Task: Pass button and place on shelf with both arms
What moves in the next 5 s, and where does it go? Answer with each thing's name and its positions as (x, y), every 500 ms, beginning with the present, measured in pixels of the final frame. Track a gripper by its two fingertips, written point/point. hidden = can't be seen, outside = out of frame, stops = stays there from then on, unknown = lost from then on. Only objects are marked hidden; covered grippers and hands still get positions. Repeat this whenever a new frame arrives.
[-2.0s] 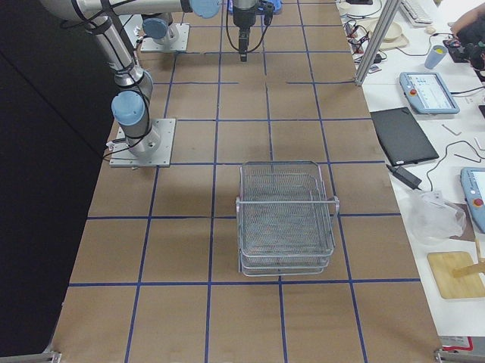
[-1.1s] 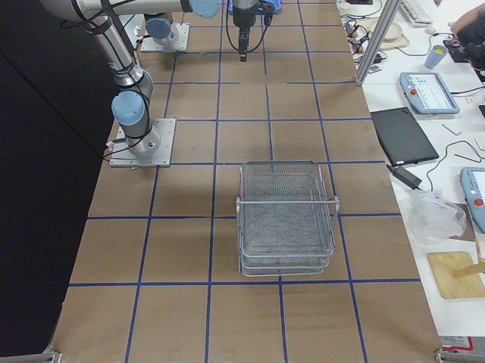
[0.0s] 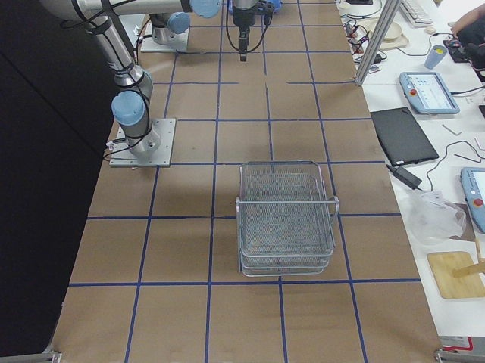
right gripper: (243, 61)/(243, 57) (243, 61)/(243, 57) (243, 61)/(243, 57) (244, 63)/(244, 58) (245, 67)/(244, 62) (245, 70)/(245, 66) (249, 63)/(249, 58) (253, 55)/(253, 50) (254, 47)/(254, 41) (250, 40)/(250, 34) (248, 36)/(248, 30)

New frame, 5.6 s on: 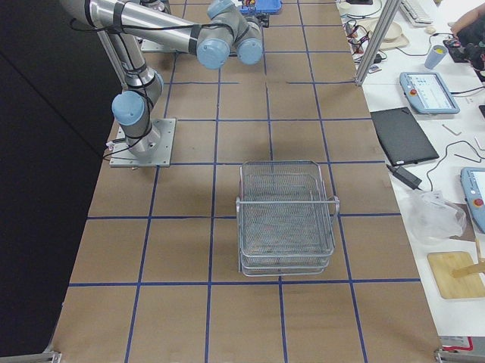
right gripper: (246, 31)/(246, 25) (246, 29)/(246, 23) (246, 28)/(246, 22) (246, 28)/(246, 23) (246, 27)/(246, 24) (247, 28)/(247, 25) (247, 29)/(247, 26) (249, 38)/(249, 35) (250, 47)/(250, 44) (257, 72)/(257, 68) (267, 108)/(267, 103)

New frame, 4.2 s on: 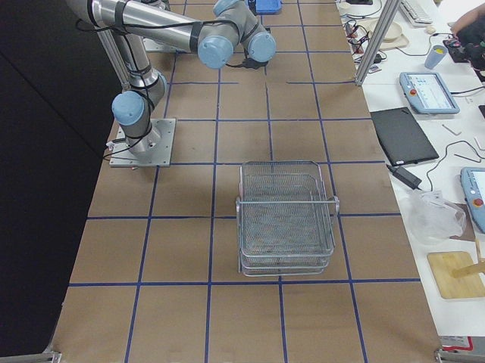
red and blue push button: hidden hidden hidden (283, 159) (284, 167) (285, 173) stops
right gripper: (251, 51)/(251, 48) (261, 87)/(261, 83) (272, 123)/(272, 118) (282, 159)/(282, 153) (284, 170)/(284, 164) (284, 176)/(286, 170) (280, 172)/(287, 164) (265, 125)/(268, 120) (253, 99)/(255, 95) (243, 82)/(243, 77) (232, 65)/(232, 60)

